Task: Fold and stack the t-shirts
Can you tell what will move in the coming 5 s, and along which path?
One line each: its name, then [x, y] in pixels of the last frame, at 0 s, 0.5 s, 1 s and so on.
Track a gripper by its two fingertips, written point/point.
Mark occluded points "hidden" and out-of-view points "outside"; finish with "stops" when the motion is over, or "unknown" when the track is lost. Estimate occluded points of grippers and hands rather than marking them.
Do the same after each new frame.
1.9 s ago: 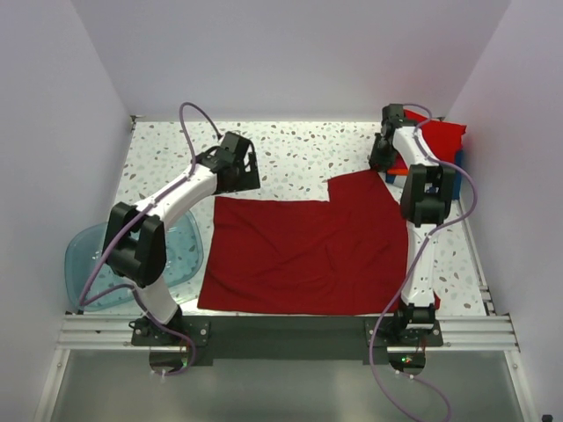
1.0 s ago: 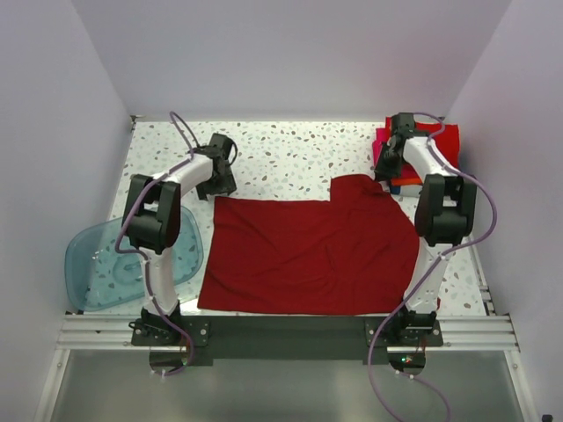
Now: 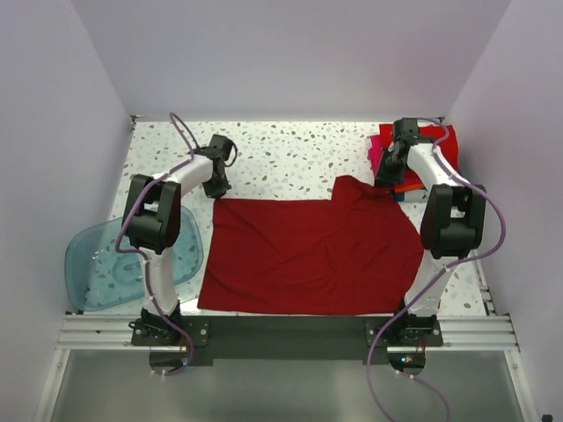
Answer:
dark red t-shirt: [314, 253] [314, 254] [314, 255] [315, 260] [315, 268] [316, 271] stops
robot's left gripper: [217, 197]/[217, 197] [216, 197]/[216, 197] [213, 197]/[213, 197] [214, 205]/[214, 205] [205, 218]/[205, 218] [201, 234]/[201, 234] [190, 253]/[212, 249] [209, 231]/[239, 227] [233, 216]/[261, 214] [238, 208]/[266, 207] [238, 209]/[266, 208]
robot's right gripper: [375, 186]/[378, 187] [371, 196]/[371, 196] [382, 202]/[382, 202] [403, 222]/[403, 222] [414, 234]/[414, 234] [417, 238]/[417, 238] [411, 235]/[431, 240] [378, 224]/[400, 229] [354, 232]/[372, 236] [359, 244]/[364, 246] [362, 240]/[362, 240]

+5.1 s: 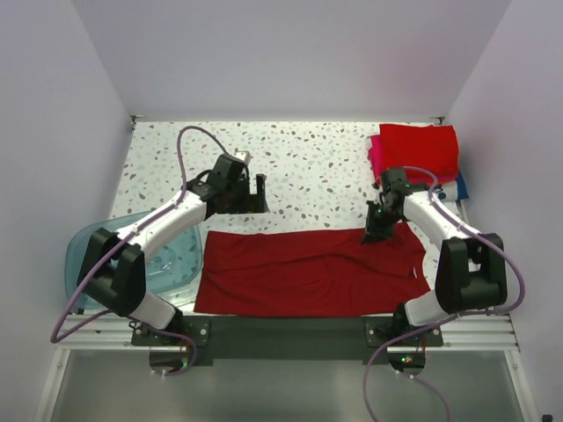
dark red t-shirt: [315, 273] [315, 273] [315, 273] [315, 273] [315, 272] [317, 272] [318, 271] [320, 270] [313, 269] [296, 259] [286, 239]
robot's left gripper: [238, 209]/[266, 208] [239, 212]/[266, 212] [232, 215]/[261, 214] [221, 231]/[250, 230] [221, 241]/[250, 240] [214, 243]/[243, 240] [225, 216]/[255, 216] [259, 232]/[286, 241] [247, 252]/[274, 259] [241, 255]/[269, 261] [250, 244]/[279, 250]
robot's right gripper: [363, 243]/[363, 243] [362, 263]/[363, 264] [351, 268]/[365, 273] [346, 240]/[360, 247] [358, 237]/[370, 246] [360, 235]/[370, 246] [370, 231]/[384, 240] [376, 246]/[392, 256] [358, 243]/[375, 248] [328, 219]/[345, 223] [300, 171]/[315, 177]

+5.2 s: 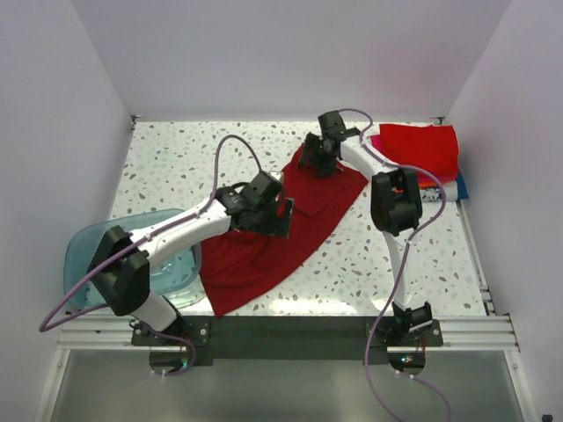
dark red t-shirt: [281, 230] [281, 230] [281, 228] [283, 224] [290, 217] [291, 211] [291, 209] [291, 209] [291, 209] [292, 209] [296, 210]
robot's left gripper: [257, 230]/[287, 235] [254, 234]/[282, 241] [256, 244]/[283, 252] [275, 236]/[302, 242] [295, 225]/[323, 226] [288, 210]/[316, 211] [229, 246]/[259, 249] [220, 257]/[250, 259] [216, 265]/[245, 267] [217, 268]/[245, 271] [224, 276]/[247, 280]
robot's right gripper: [299, 167]/[316, 174] [305, 184]/[325, 189] [308, 204]/[327, 208] [308, 187]/[326, 192] [305, 160]/[323, 167] [305, 157]/[326, 163] [314, 216]/[338, 218] [304, 278]/[327, 276] [301, 297]/[316, 295] [312, 296]/[313, 296] [325, 300]/[325, 300]

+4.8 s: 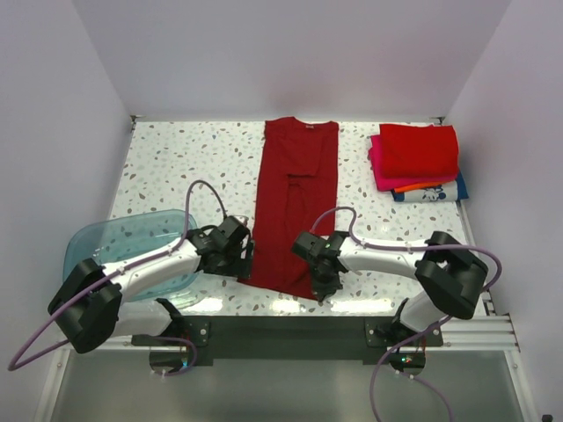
dark red t-shirt: [295, 209] [298, 210] [298, 210] [298, 209] [299, 205] [299, 192] [300, 182] [300, 178] stops
robot's left gripper: [223, 272]/[248, 275] [231, 280]/[252, 283] [248, 282]/[251, 283] [255, 286]/[255, 286] [263, 267]/[263, 267] [266, 231]/[266, 231] [266, 199]/[266, 199] [266, 183]/[266, 183] [259, 175]/[268, 173] [241, 189]/[262, 186] [244, 212]/[265, 209]
robot's right gripper: [321, 298]/[321, 298] [328, 300]/[328, 300] [330, 298]/[330, 298] [327, 290]/[327, 290] [329, 278]/[329, 278] [326, 239]/[326, 239] [325, 206]/[325, 206] [332, 186]/[332, 186] [331, 175]/[345, 177] [336, 190]/[356, 194] [333, 220]/[351, 226]

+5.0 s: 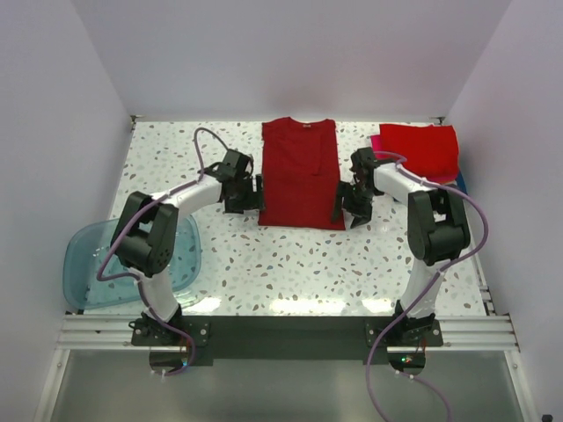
dark red t-shirt: [301, 175] [301, 175] [301, 175] [302, 177] [301, 183] [302, 200] [303, 205] [304, 204] [305, 200] [308, 197] [308, 190]
robot's left gripper: [244, 212]/[265, 209] [247, 220]/[266, 218] [254, 223]/[267, 221] [263, 224]/[263, 224] [261, 232]/[261, 232] [259, 241]/[259, 241] [260, 230]/[260, 230] [264, 219]/[264, 219] [268, 195]/[268, 195] [268, 188]/[268, 188] [268, 170]/[268, 170]
robot's right gripper: [333, 220]/[351, 226] [335, 224]/[345, 228] [337, 227]/[344, 229] [339, 229]/[340, 229] [338, 237]/[339, 238] [336, 256]/[338, 256] [342, 239]/[343, 239] [344, 217]/[345, 217] [343, 192]/[345, 192] [345, 178]/[346, 178] [341, 161]/[342, 161]

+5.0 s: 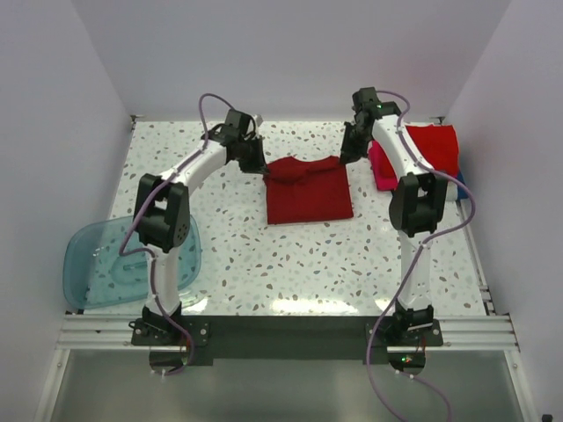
dark red t-shirt: [308, 191] [306, 182] [306, 182] [306, 182] [306, 182] [311, 184] [307, 188] [302, 188] [307, 180] [313, 172] [375, 158]
robot's left gripper: [268, 172]/[268, 172] [251, 164]/[275, 159] [250, 177]/[274, 172] [259, 183]/[282, 179] [260, 185]/[281, 182] [276, 190]/[282, 189] [282, 192]/[285, 192] [283, 192]/[285, 192] [282, 194]/[284, 194] [280, 188]/[282, 188] [261, 205]/[276, 203]
robot's right gripper: [342, 163]/[343, 163] [328, 150]/[350, 161] [328, 161]/[351, 171] [329, 174]/[351, 183] [330, 177]/[352, 186] [325, 181]/[345, 191] [308, 185]/[327, 194] [309, 195]/[312, 196] [318, 184]/[321, 185] [330, 159]/[333, 160] [374, 142]/[377, 143]

